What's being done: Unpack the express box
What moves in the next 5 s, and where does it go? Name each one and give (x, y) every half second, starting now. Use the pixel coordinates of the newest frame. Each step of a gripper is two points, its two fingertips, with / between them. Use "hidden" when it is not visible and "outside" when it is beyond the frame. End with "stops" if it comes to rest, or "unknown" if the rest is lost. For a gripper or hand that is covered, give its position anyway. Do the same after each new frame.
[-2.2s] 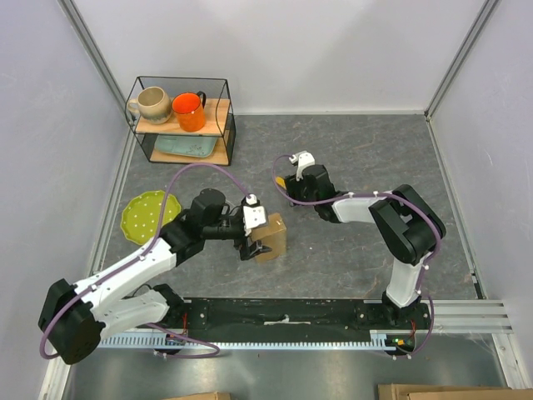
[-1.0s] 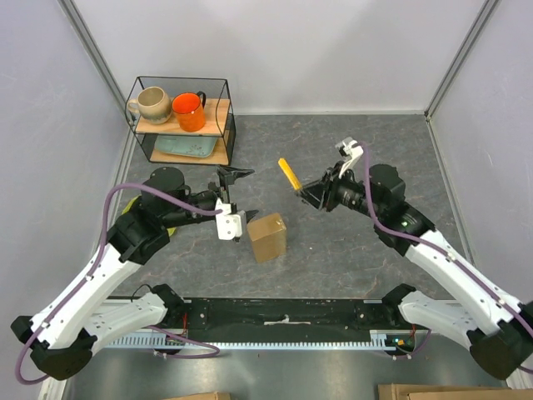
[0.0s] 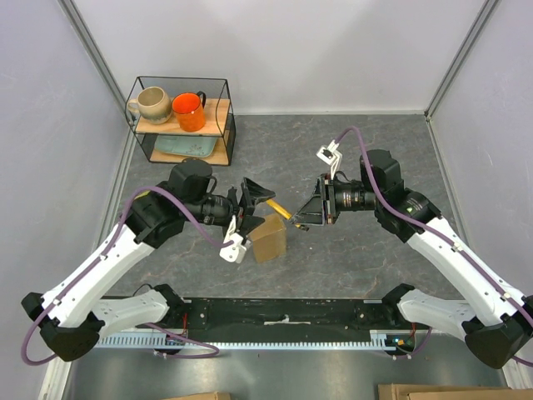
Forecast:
yellow utility knife: (286, 214) (286, 216) (286, 218) (290, 212) (291, 192) (291, 185) (288, 186) (287, 191) (291, 195) (294, 191) (294, 185)
robot's left gripper: (275, 196)/(265, 220) (278, 206)/(276, 210) (277, 207)/(277, 207) (280, 204)/(280, 204) (276, 199)/(276, 199) (279, 200)/(279, 200) (279, 198)/(279, 202) (270, 212)/(269, 215) (270, 221)/(270, 221) (271, 207)/(271, 207) (271, 206)/(271, 206)
robot's right gripper: (291, 219)/(293, 217) (291, 220)/(294, 218) (289, 224)/(292, 221) (300, 205)/(310, 188) (310, 210)/(318, 187) (297, 186)/(301, 170) (294, 173)/(294, 172) (298, 171)/(299, 170) (294, 185)/(299, 164) (299, 204)/(303, 174) (275, 193)/(276, 172)

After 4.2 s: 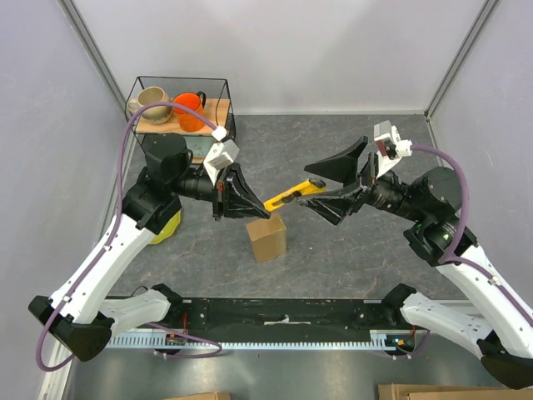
yellow utility knife: (294, 194) (294, 188) (293, 182) (291, 178) (289, 181) (300, 184) (319, 184) (321, 185) (322, 185) (326, 186) (330, 188)
robot's left gripper: (270, 214)/(270, 214) (271, 206)/(271, 206) (272, 204)/(272, 204) (272, 204)/(272, 204) (271, 209)/(271, 209) (267, 189)/(268, 221) (262, 200)/(268, 229) (258, 203)/(266, 233) (259, 213)/(266, 242) (261, 212)/(268, 241) (255, 229)/(261, 255)
robot's right gripper: (299, 194)/(306, 166) (290, 198)/(292, 172) (270, 193)/(270, 173) (267, 191)/(266, 178) (261, 185)/(261, 181) (278, 181)/(279, 177) (303, 176)/(306, 173) (306, 177)/(308, 175) (306, 178)/(309, 175) (309, 178)/(311, 176) (315, 180)/(318, 177)

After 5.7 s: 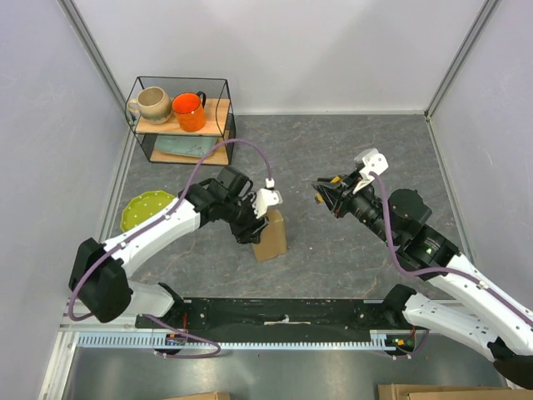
brown cardboard box: (269, 235) (278, 228) (280, 232) (282, 235) (283, 236) (284, 236) (283, 236) (283, 236) (282, 236) (282, 237) (280, 242)
yellow utility knife: (328, 189) (306, 189) (288, 197) (284, 198) (282, 199) (281, 199) (280, 199) (280, 199) (280, 199) (282, 203) (286, 211)
robot's left gripper: (255, 228)/(260, 241) (262, 222)/(265, 230) (265, 226)/(267, 232) (265, 229)/(267, 234) (266, 230)/(267, 235) stops
robot's right gripper: (314, 181)/(317, 178) (293, 182)/(296, 180) (275, 187)/(278, 184) (276, 188)/(279, 186) (272, 191)/(275, 189) (272, 192)/(275, 189) (271, 193)/(274, 191) (271, 193)/(274, 191) (272, 192)/(275, 190) (275, 198)/(278, 195) (278, 204)/(281, 202)

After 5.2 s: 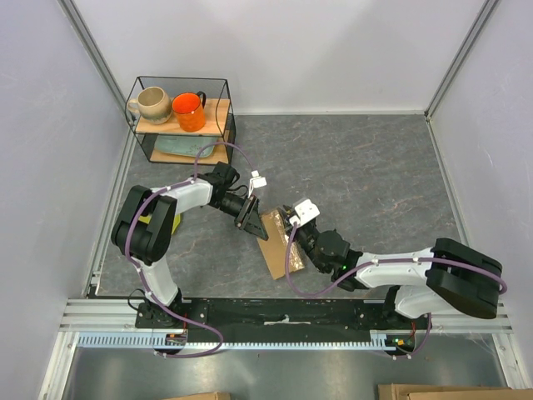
brown cardboard box: (279, 243) (277, 247) (272, 253) (264, 258) (260, 253) (258, 243) (263, 241) (260, 239) (258, 243) (260, 247) (264, 250)
yellow utility knife: (287, 214) (291, 216) (288, 226) (285, 236) (282, 231) (279, 219) (276, 211) (266, 205) (257, 207) (263, 211) (265, 216)
robot's left gripper: (265, 234)/(267, 237) (264, 236)/(266, 239) (263, 238)/(267, 240) (262, 241)/(267, 242) (260, 234)/(266, 236) (246, 215)/(259, 222) (236, 221)/(242, 238) (236, 215)/(232, 243) (242, 224)/(238, 252) (244, 223)/(241, 251) (247, 228)/(245, 252)
robot's right gripper: (279, 208)/(282, 206) (281, 210)/(285, 209) (281, 219)/(285, 218) (279, 234)/(282, 233) (279, 223)/(283, 223) (276, 212)/(279, 211) (274, 209)/(277, 207) (254, 203)/(257, 202) (252, 206)/(255, 205) (256, 210)/(259, 208) (259, 214)/(262, 212)

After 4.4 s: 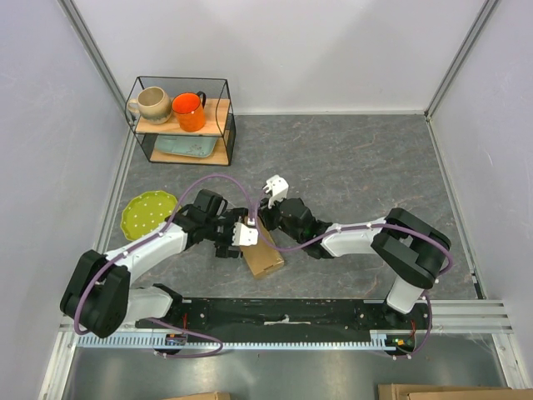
brown cardboard box: (260, 247) (264, 249) (268, 257) (273, 268) (279, 268) (280, 264) (281, 263) (280, 259) (275, 252) (266, 244) (261, 245)
yellow utility knife: (263, 211) (265, 215) (269, 225) (279, 234) (285, 238) (291, 242) (291, 245) (290, 244) (290, 241) (290, 237) (291, 229)
robot's left gripper: (244, 223)/(241, 251) (247, 227)/(245, 252) (252, 234)/(249, 258) (258, 242)/(254, 266) (262, 242)/(258, 265) (261, 241)/(259, 264) (261, 239)/(259, 262) (258, 238)/(257, 261) (249, 232)/(249, 252) (239, 232)/(240, 249) (233, 217)/(241, 241)
robot's right gripper: (256, 210)/(259, 208) (258, 213)/(261, 211) (264, 222)/(267, 220) (272, 231)/(275, 230) (278, 233)/(280, 231) (283, 241)/(286, 240) (283, 241)/(286, 239) (284, 239)/(287, 238) (290, 250)/(292, 248) (294, 249)/(296, 248) (296, 241)/(298, 240)

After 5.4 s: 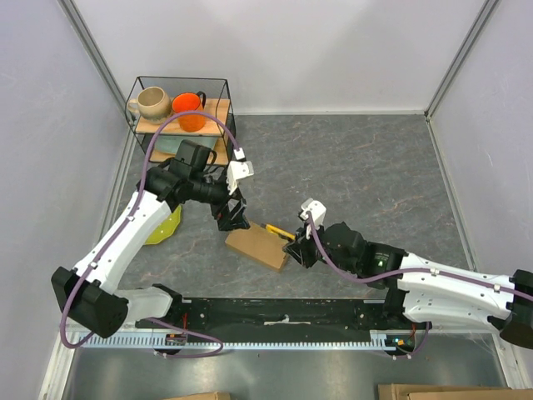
yellow utility knife: (282, 233) (278, 233) (273, 233) (275, 209) (278, 195) (278, 196) (277, 203) (282, 207) (288, 215) (285, 221) (284, 234)
robot's left gripper: (244, 200)/(250, 226) (251, 221)/(249, 244) (253, 237)/(253, 237) (254, 214)/(254, 214) (260, 204)/(260, 204) (261, 217)/(261, 217) (263, 221)/(263, 221) (238, 206)/(246, 222) (225, 217)/(233, 224) (234, 224)/(237, 228) (244, 216)/(246, 220)
robot's right gripper: (284, 247)/(285, 246) (266, 250)/(267, 249) (269, 246)/(270, 244) (273, 228)/(287, 209) (260, 214)/(271, 199) (260, 199)/(264, 189) (259, 200)/(259, 199) (271, 196)/(273, 194) (278, 207)/(280, 205) (276, 210)/(278, 208) (273, 226)/(275, 225)

